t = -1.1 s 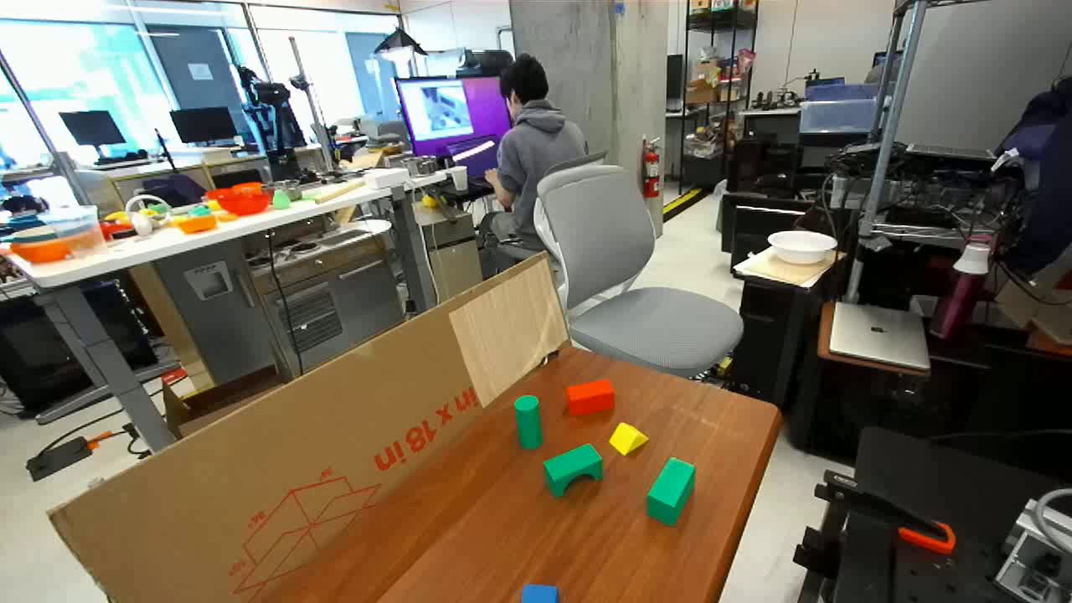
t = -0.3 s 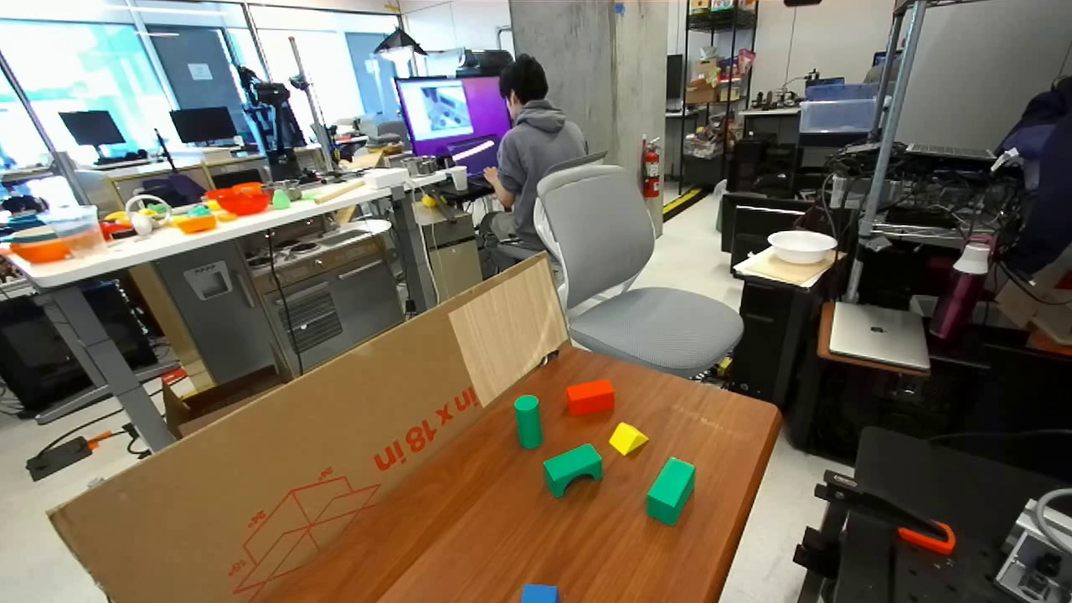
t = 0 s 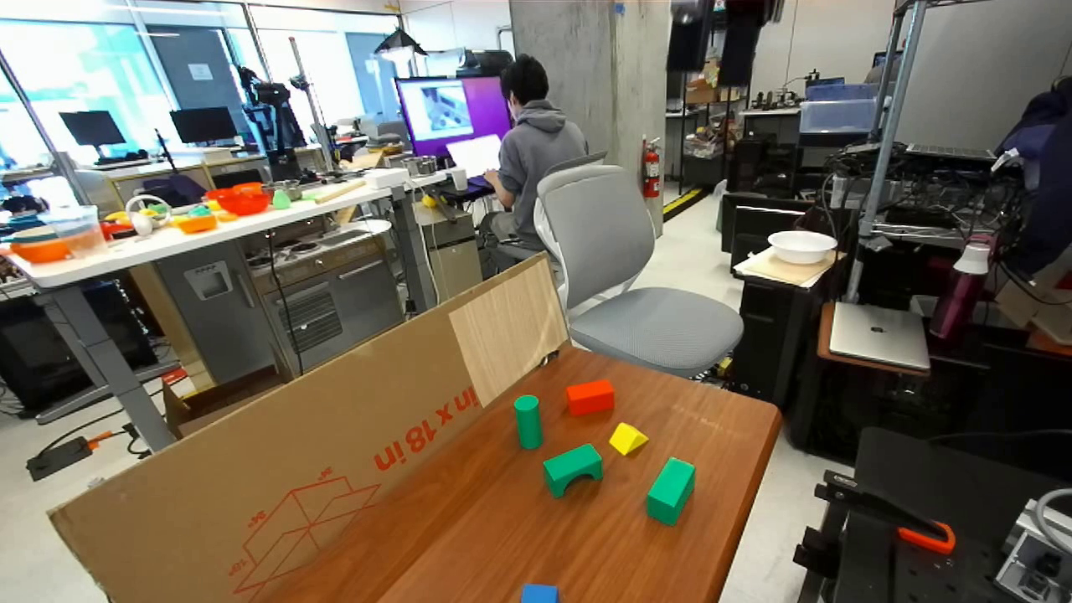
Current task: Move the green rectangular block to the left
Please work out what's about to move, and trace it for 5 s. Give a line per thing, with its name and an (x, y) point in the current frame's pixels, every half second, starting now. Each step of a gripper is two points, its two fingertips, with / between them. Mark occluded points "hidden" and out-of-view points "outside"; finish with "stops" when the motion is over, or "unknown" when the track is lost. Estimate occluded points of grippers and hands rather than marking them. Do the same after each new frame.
green arch block: (573, 469) (573, 469) (573, 469) (573, 469) (573, 469) (573, 469) (573, 469) (575, 472) (561, 470) (526, 466) (492, 483)
gripper: (733, 85)/(689, 74) (652, 247)/(619, 273) (610, 311)/(592, 353) (573, 343)/(575, 392) (555, 378)/(565, 428) (555, 405)/(566, 458) (563, 435)/(576, 490) (561, 461)/(569, 495) (553, 473)/(557, 494) (509, 460)/(519, 481) (470, 484)/(487, 504)

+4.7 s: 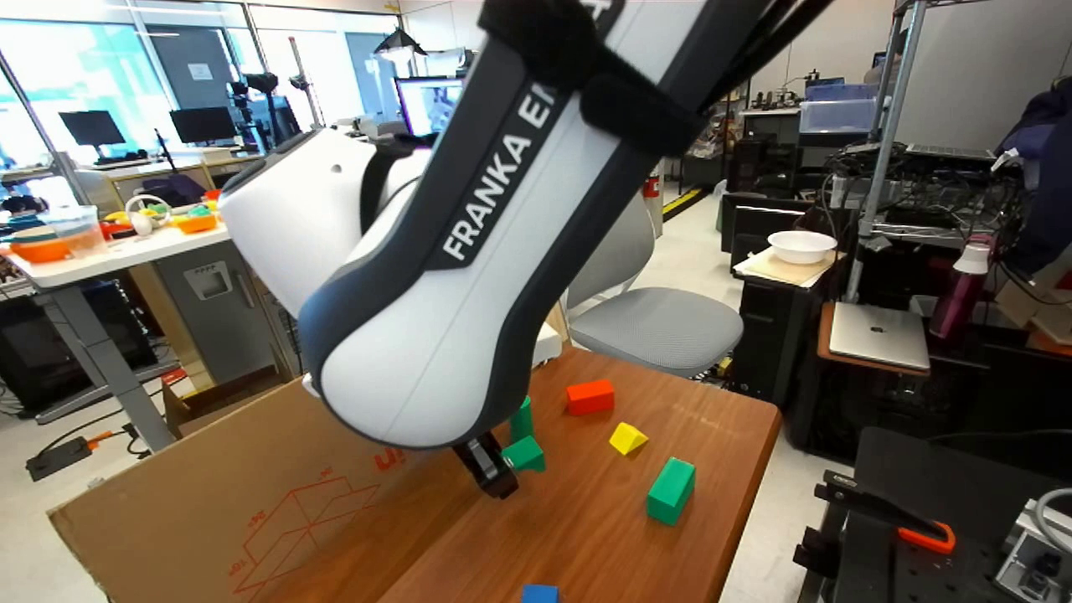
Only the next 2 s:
green arch block: (513, 464) (484, 491) hidden (472, 524) (472, 524)
gripper: (496, 466)/(509, 486) (461, 498)/(479, 516) (453, 528)/(474, 545) (437, 500)/(487, 542) (481, 409)/(515, 462)

